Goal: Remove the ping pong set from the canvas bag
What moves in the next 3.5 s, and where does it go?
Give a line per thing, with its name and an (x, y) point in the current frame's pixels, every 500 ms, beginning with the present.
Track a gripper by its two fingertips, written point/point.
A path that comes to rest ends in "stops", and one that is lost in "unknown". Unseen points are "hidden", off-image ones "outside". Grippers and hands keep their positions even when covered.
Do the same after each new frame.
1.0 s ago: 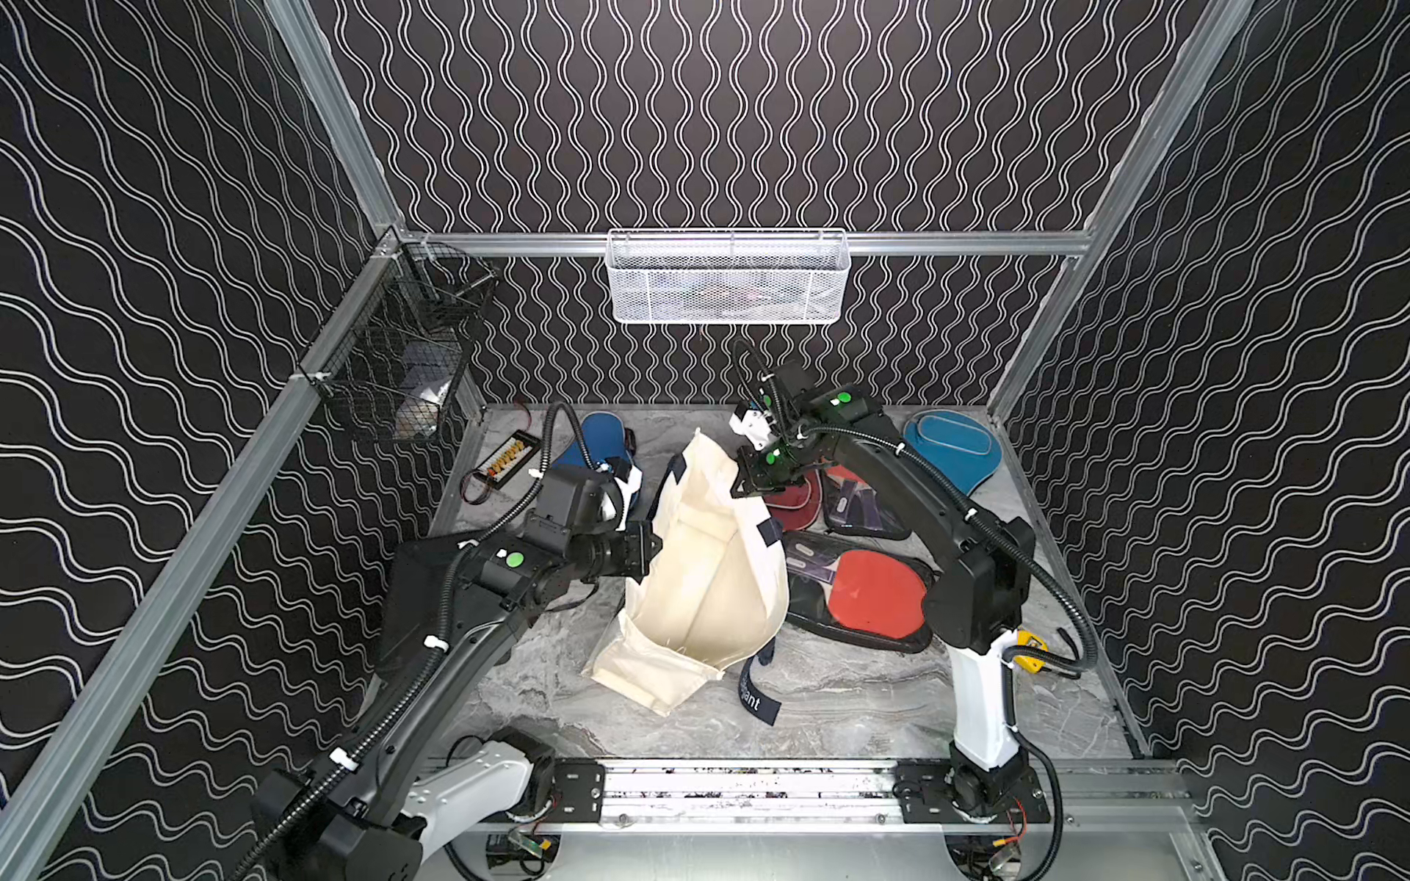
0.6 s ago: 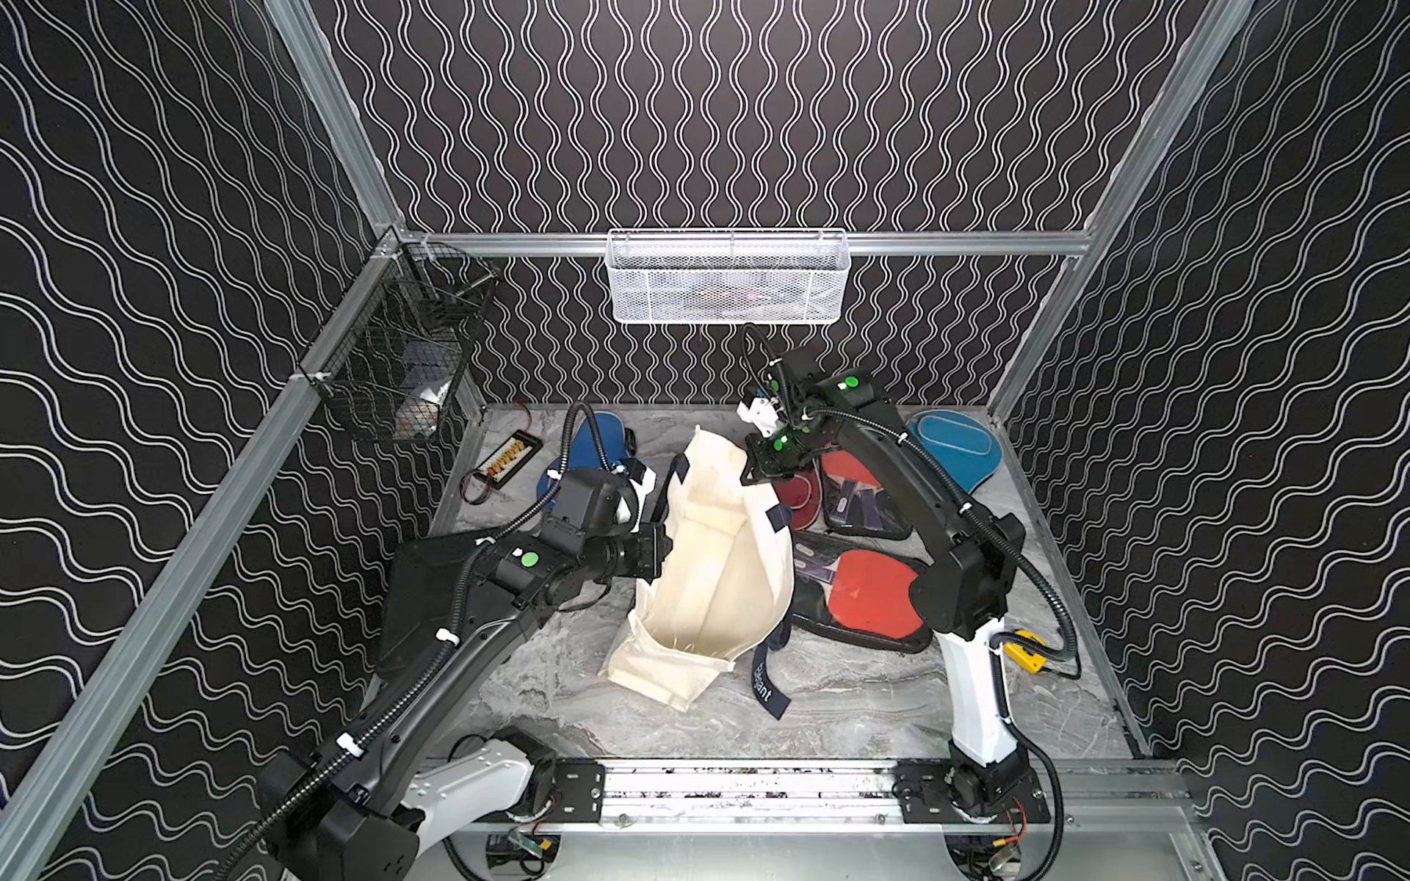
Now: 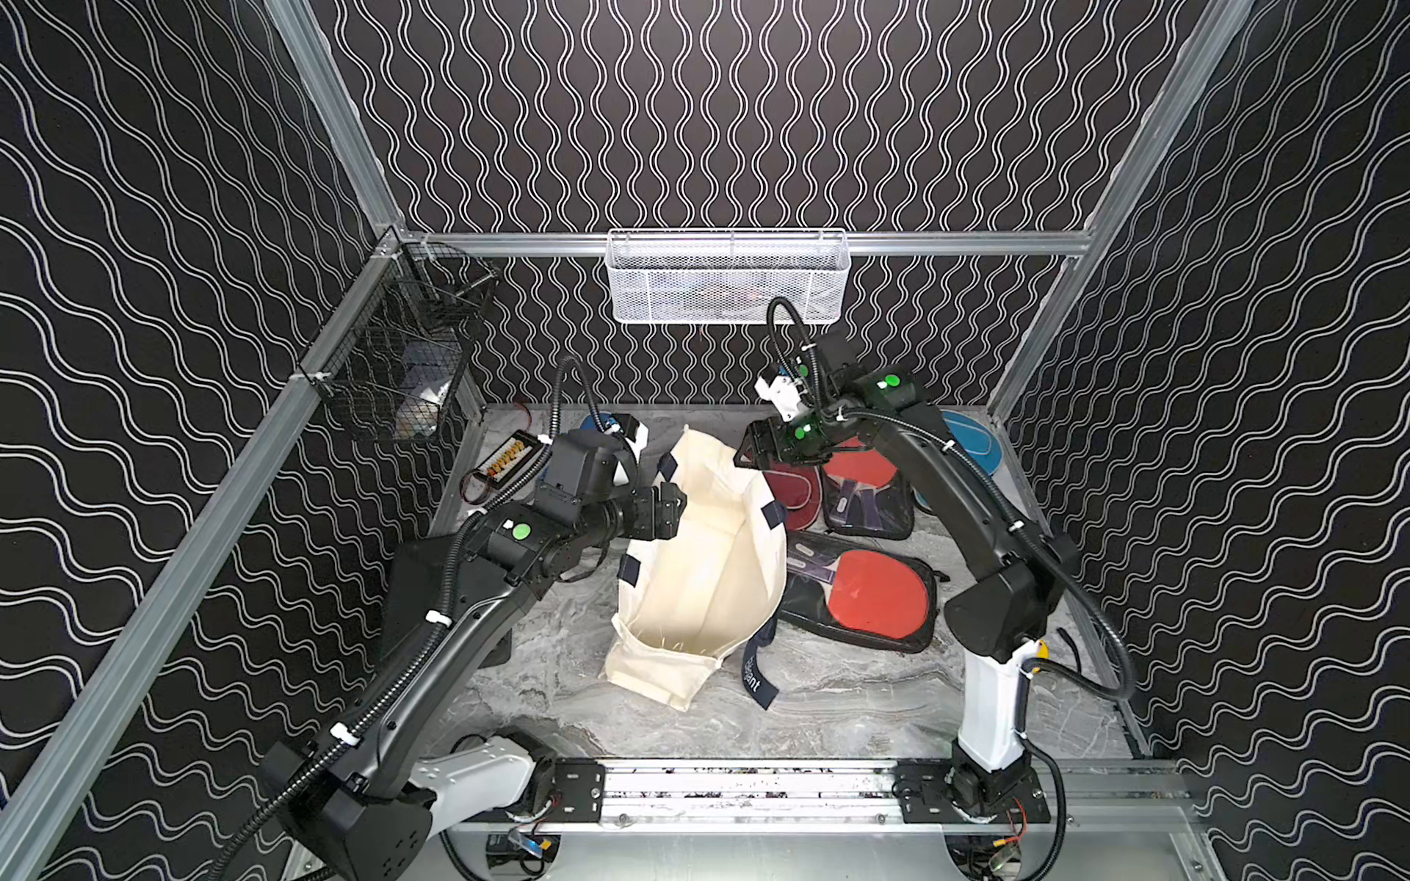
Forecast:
robot's left gripper: (632, 496)/(681, 500) (575, 444)/(634, 442) (572, 487)/(624, 482) (567, 515)/(615, 509) (553, 513)/(603, 511) (549, 530)/(599, 528) (564, 526)/(613, 529) (560, 531)/(610, 533)
robot's right gripper: (738, 462)/(774, 455) (834, 406)/(886, 398) (919, 446)/(979, 451) (923, 466)/(976, 477) (918, 485)/(968, 497) (912, 502)/(961, 513) (908, 519)/(957, 527) (906, 524)/(954, 532)

